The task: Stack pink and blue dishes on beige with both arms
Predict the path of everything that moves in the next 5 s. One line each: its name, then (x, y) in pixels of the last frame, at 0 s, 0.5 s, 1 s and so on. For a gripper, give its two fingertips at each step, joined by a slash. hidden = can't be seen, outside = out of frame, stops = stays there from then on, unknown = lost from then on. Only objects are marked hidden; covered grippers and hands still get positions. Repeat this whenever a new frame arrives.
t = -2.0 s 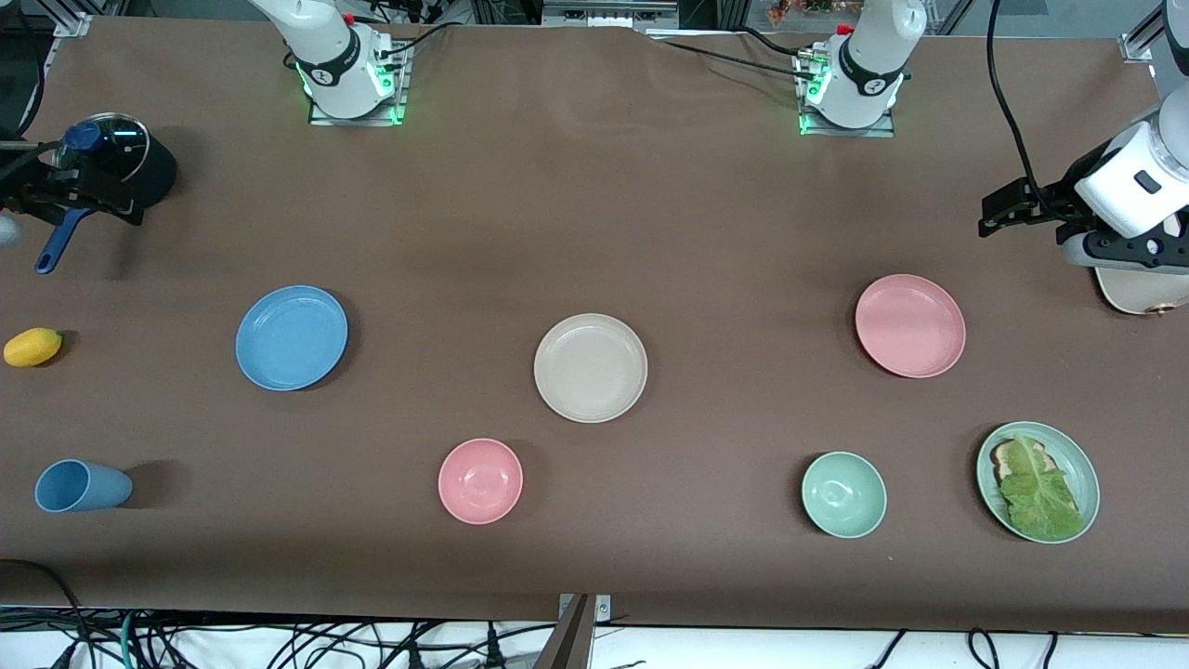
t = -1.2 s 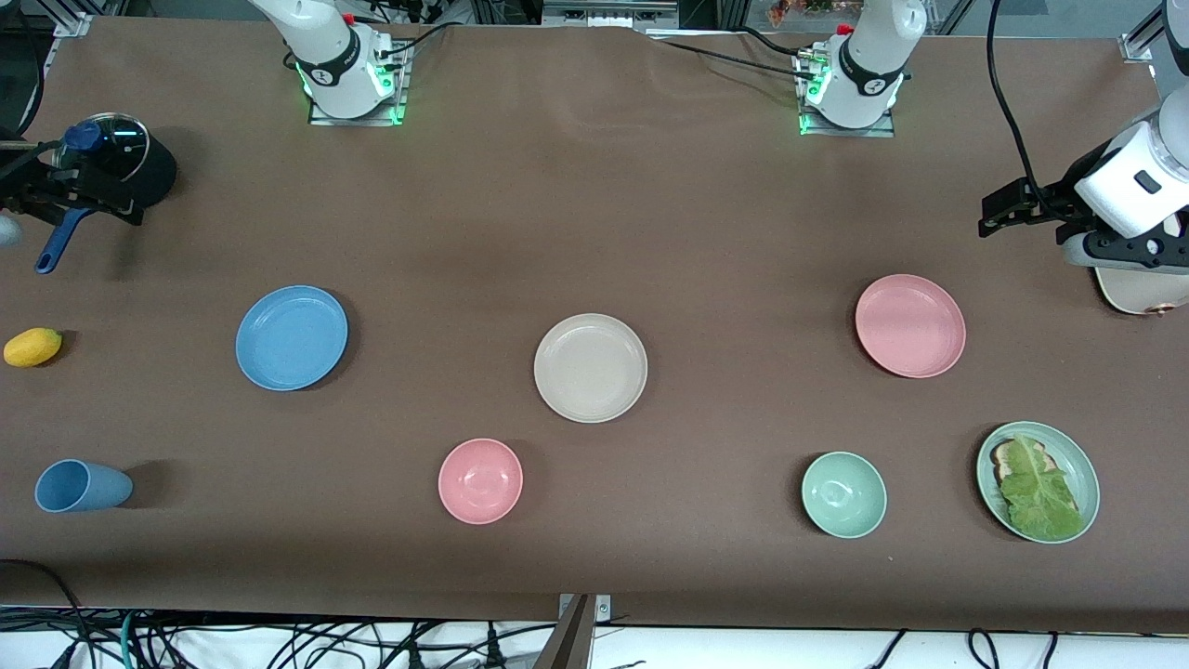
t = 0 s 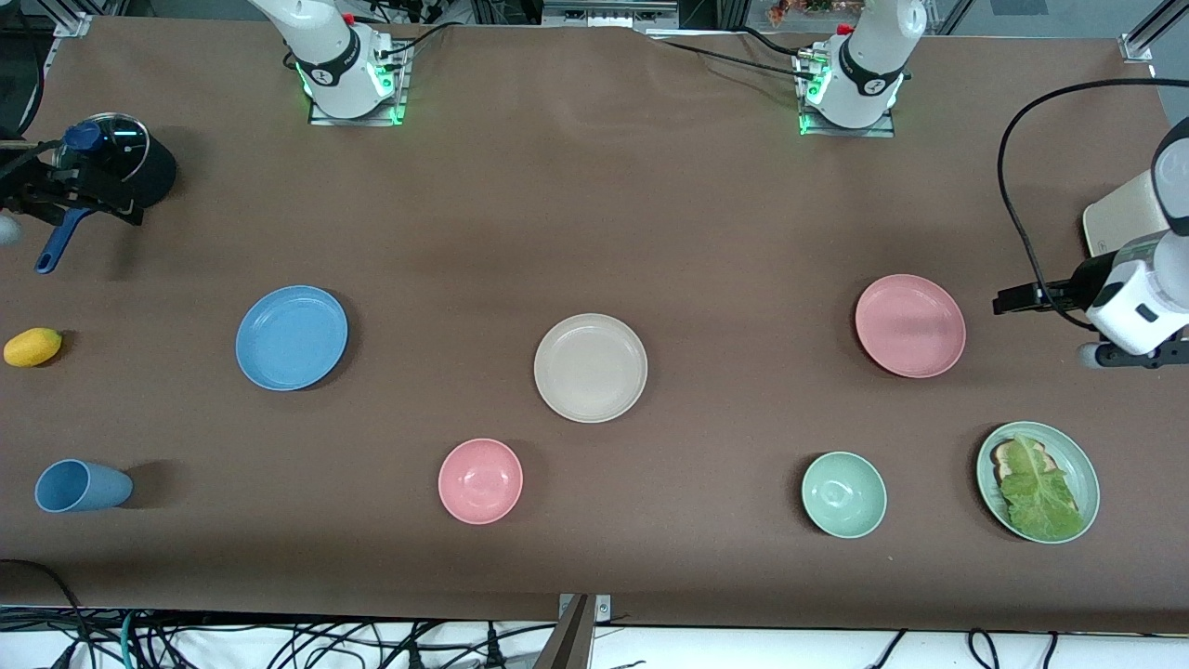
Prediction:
pink plate: (910, 325) (910, 325) (910, 325) (910, 325) (910, 325) (910, 325) (909, 328) (907, 334) (902, 341) (848, 344) (751, 338)
robot's left gripper: (998, 305)/(1059, 303) (983, 339)/(1034, 337) (980, 354)/(1018, 360) (963, 353)/(1001, 363) (954, 336)/(989, 347) (945, 338)/(976, 346) (940, 342)/(959, 346) (948, 345)/(950, 345) (949, 350)/(951, 351) (907, 357)/(909, 357) (809, 345)/(812, 345)

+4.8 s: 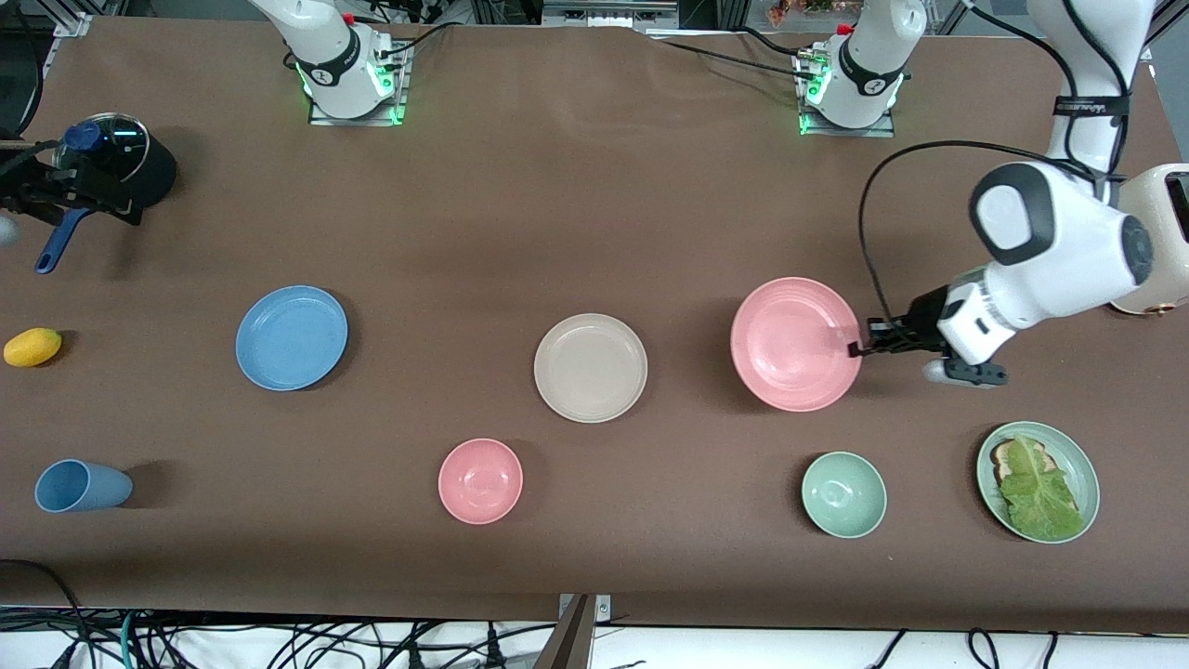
pink plate: (795, 344) (689, 331) (624, 335) (596, 346) (595, 355) (593, 364) stops
robot's left gripper: (850, 351)/(852, 351) (746, 328)/(749, 328) (674, 324)/(676, 324) (648, 333)/(651, 333) (641, 346)/(644, 345) (641, 351)/(644, 350) (639, 359)/(655, 355) (641, 371)/(685, 362) (681, 350)/(738, 342) (729, 333)/(791, 331) (838, 333)/(907, 337)
robot's right gripper: (64, 222)/(136, 222) (64, 222)/(136, 222) (64, 222)/(136, 222) (64, 222)/(136, 222) (64, 222)/(136, 222) (64, 222)/(136, 222) (64, 222)/(136, 222) (64, 222)/(135, 222) (88, 233)/(155, 234) (141, 297)/(196, 302) (200, 320)/(244, 329)

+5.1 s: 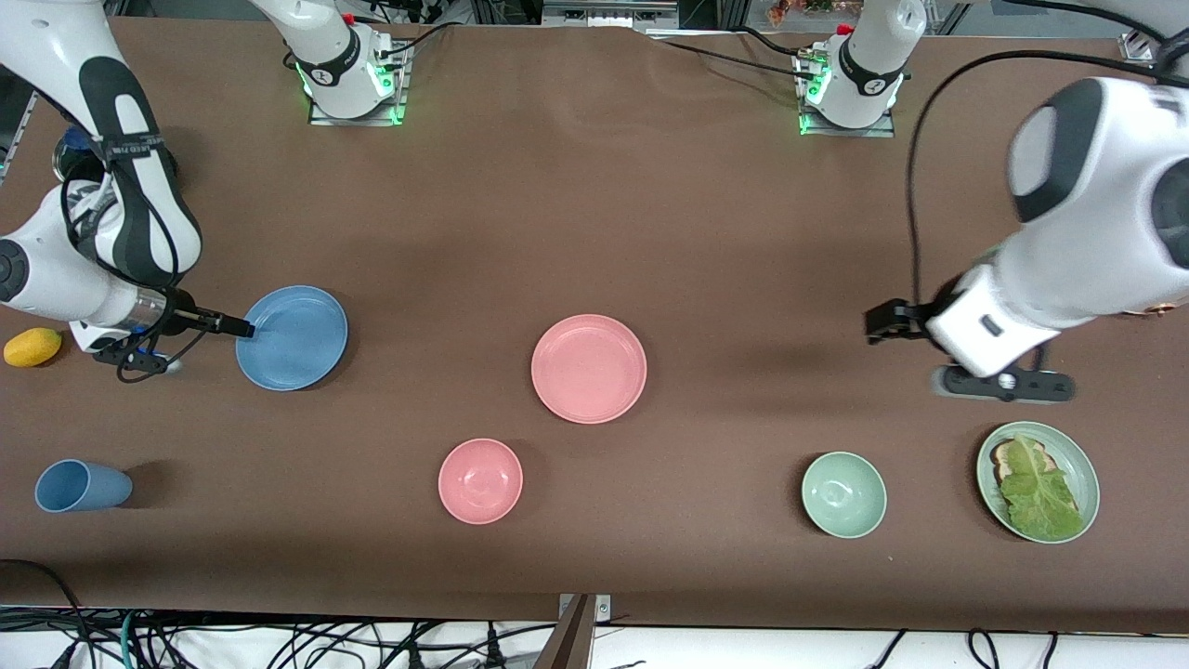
blue plate: (292, 338) (292, 338) (288, 349) (334, 344) (382, 338) (459, 345) (544, 355) (570, 361) (576, 365) stops
robot's left gripper: (871, 335)/(941, 341) (975, 337)/(1045, 343) (1046, 332)/(1116, 334) (1015, 259)/(1087, 269) (1003, 248)/(1075, 259) (1026, 242)/(1102, 253) (1020, 240)/(1093, 250) stops
robot's right gripper: (205, 324)/(248, 333) (229, 336)/(255, 341) (242, 340)/(244, 340) (246, 338)/(247, 338) (306, 346)/(308, 346) (426, 340)/(428, 339) (493, 361)/(495, 360) (513, 371)/(515, 371) (506, 377)/(519, 374) (430, 384)/(480, 376) (279, 349)/(339, 353)

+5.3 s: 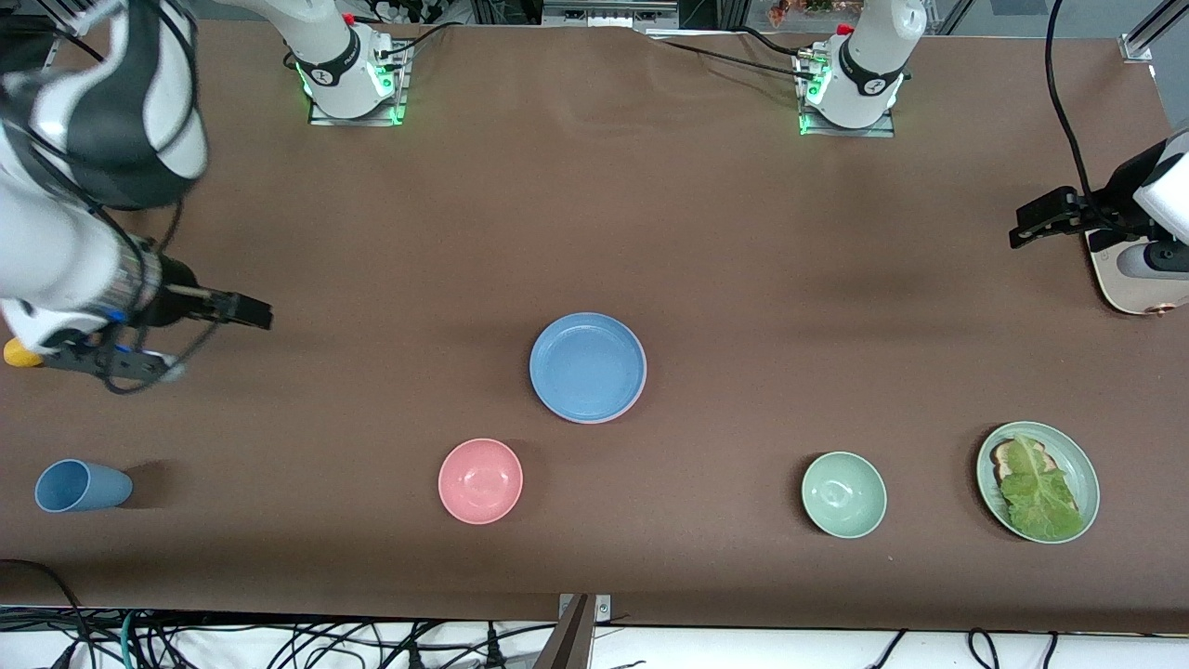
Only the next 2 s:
robot's right gripper: (198, 313)/(262, 323) (129, 250)/(199, 259) (126, 232)/(195, 237) (118, 232)/(188, 238) (111, 232)/(180, 238)

